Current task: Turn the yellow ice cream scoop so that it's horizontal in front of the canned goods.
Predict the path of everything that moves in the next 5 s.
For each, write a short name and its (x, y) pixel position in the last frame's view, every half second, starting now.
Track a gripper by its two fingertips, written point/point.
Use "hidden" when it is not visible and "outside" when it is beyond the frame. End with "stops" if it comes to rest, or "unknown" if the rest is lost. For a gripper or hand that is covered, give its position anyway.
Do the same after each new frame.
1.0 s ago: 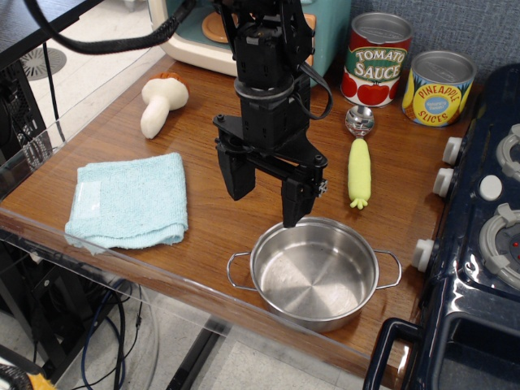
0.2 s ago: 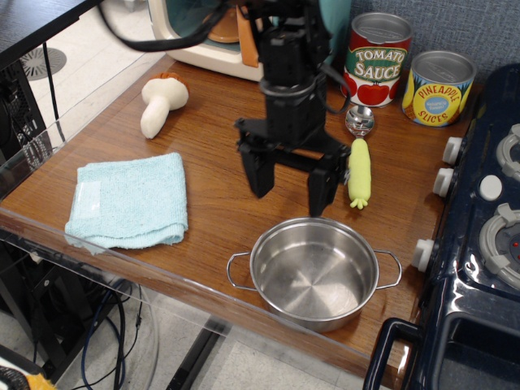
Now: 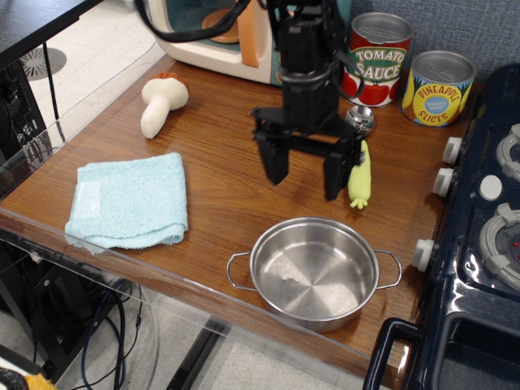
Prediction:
yellow-handled ice cream scoop: (359, 157) (359, 157) (359, 157) (360, 156) (361, 156) (336, 134) (336, 116) (348, 118) (340, 120) (340, 130) (340, 129)
black robot gripper: (277, 183)/(331, 199) (321, 159)/(377, 172) (340, 167)/(397, 183) (341, 173)/(383, 186) (341, 179)/(369, 188) (307, 146)/(329, 161) (300, 117)/(313, 135) (318, 110)/(314, 129) (314, 110)/(306, 127) (315, 117)/(306, 138) (324, 106)/(306, 146)

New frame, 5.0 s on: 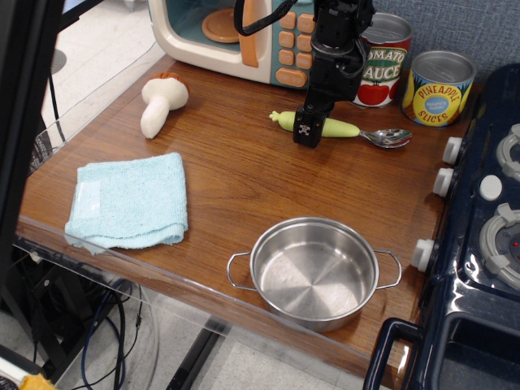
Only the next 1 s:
black robot gripper: (324, 106)/(306, 146) (319, 102)/(300, 142) (312, 82)/(294, 119)

